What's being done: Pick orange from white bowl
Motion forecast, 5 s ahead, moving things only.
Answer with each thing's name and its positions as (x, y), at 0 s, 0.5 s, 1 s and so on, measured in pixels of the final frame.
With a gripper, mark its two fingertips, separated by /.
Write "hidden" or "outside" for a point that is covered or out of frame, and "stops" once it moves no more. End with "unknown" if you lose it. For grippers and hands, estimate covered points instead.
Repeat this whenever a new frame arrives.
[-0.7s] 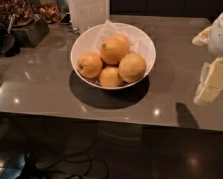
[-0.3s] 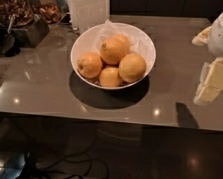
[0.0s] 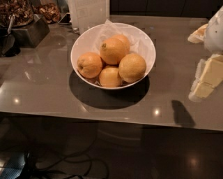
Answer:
robot gripper: (193, 99)/(189, 40) (174, 90)/(170, 40) (164, 88)/(159, 42) (158, 88)/(153, 45) (152, 89)/(146, 49) (147, 88)/(143, 51) (143, 87)/(141, 53) (141, 86)/(139, 53) (137, 86)/(136, 52) (132, 85)/(132, 52) (131, 84)/(132, 53)

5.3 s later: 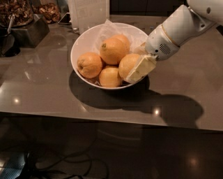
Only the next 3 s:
orange: (132, 68) (132, 68) (132, 67) (133, 67) (134, 66) (135, 62) (135, 59)
robot gripper: (129, 80)/(131, 56) (128, 80)/(131, 56) (128, 78)/(130, 55) (129, 78)/(132, 54) (130, 77)/(133, 53) (130, 75)/(132, 48) (130, 72)/(132, 43)

